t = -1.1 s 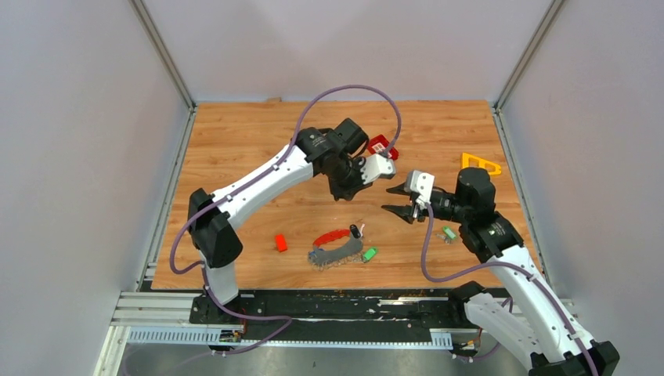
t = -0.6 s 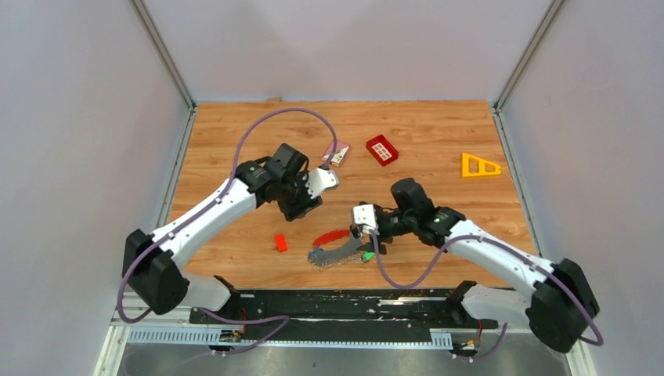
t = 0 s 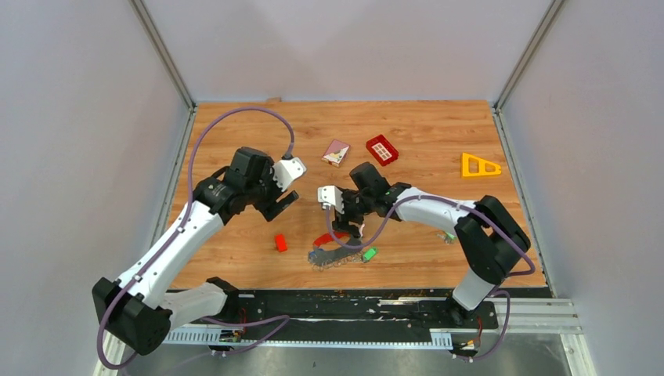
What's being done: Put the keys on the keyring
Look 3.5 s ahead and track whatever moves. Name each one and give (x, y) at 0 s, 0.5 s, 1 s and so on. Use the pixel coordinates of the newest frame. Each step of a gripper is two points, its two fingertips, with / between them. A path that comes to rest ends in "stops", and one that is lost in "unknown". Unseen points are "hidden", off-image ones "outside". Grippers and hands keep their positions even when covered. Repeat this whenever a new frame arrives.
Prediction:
red-handled metal keyring with tagged keys: (339, 247) (339, 247) (340, 241) (353, 225) stops
robot's left gripper: (267, 185)/(282, 207) (266, 188)/(281, 209) (266, 190)/(281, 212) (275, 204)/(284, 228) (266, 183)/(284, 207) (242, 160)/(271, 175) (233, 154)/(265, 166) (236, 156)/(268, 168)
robot's right gripper: (336, 231)/(335, 209) (341, 237)/(339, 220) (345, 227)/(345, 222) (371, 209)/(371, 207) (378, 192)/(389, 171) (404, 171)/(434, 152) (416, 179)/(449, 163) (420, 171)/(455, 159)

